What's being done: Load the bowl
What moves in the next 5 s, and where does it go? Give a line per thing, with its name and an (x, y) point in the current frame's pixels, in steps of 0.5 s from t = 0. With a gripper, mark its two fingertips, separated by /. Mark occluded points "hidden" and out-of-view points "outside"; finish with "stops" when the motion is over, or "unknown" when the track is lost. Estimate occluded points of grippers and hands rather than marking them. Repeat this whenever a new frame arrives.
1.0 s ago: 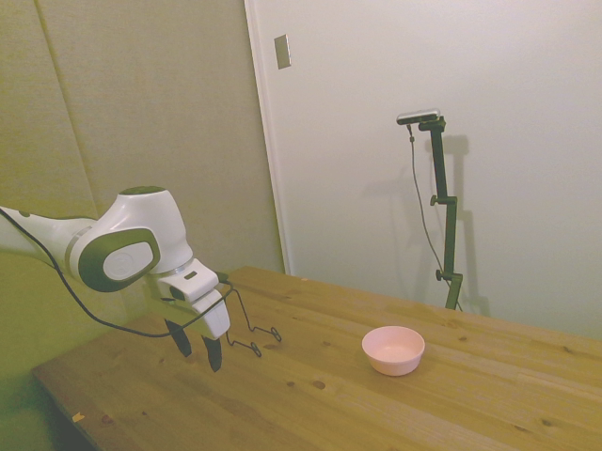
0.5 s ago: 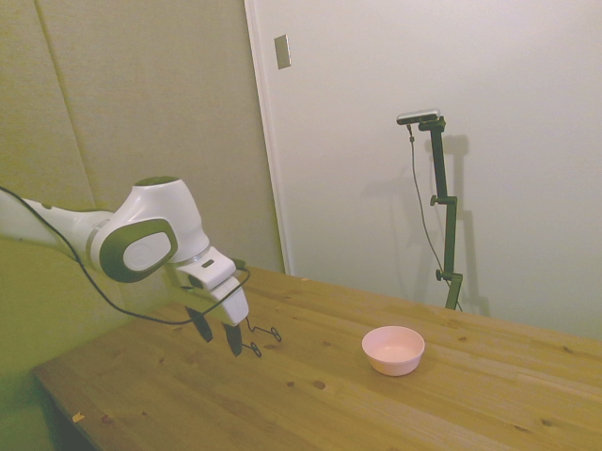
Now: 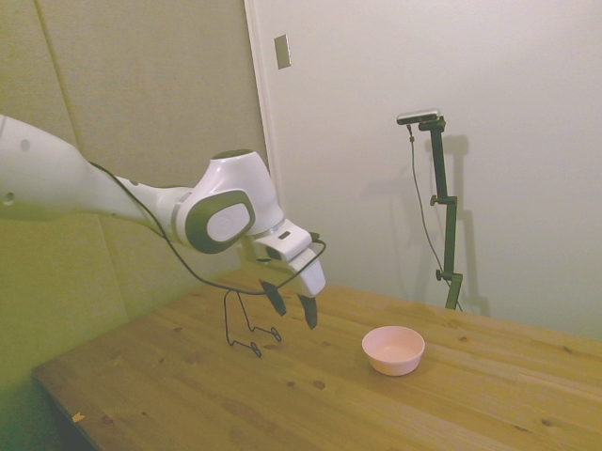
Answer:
pink bowl: (393, 350) (393, 350) (393, 350) (392, 352) (391, 354) (390, 355) (344, 338) (298, 321) (252, 303) (253, 305) (251, 309)
gripper: (313, 322)/(286, 310) (362, 329)/(336, 316) (377, 342)/(353, 329) (377, 346)/(354, 333) (377, 347)/(366, 340) (373, 344)/(370, 342) (327, 311)/(327, 311) (255, 288)/(255, 288) (240, 281)/(240, 281) (242, 281)/(242, 281) (241, 287)/(241, 287)

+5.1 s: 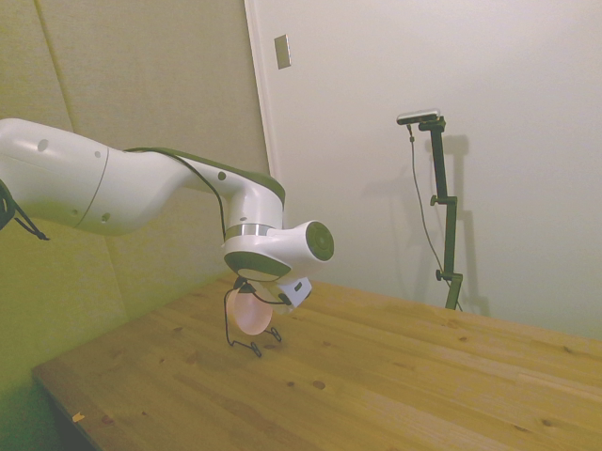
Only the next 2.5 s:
gripper: (240, 287)/(240, 287) (239, 290)/(239, 290) (239, 296)/(239, 296) (240, 298)/(239, 296) (250, 296)/(241, 285) (259, 314)/(238, 292)

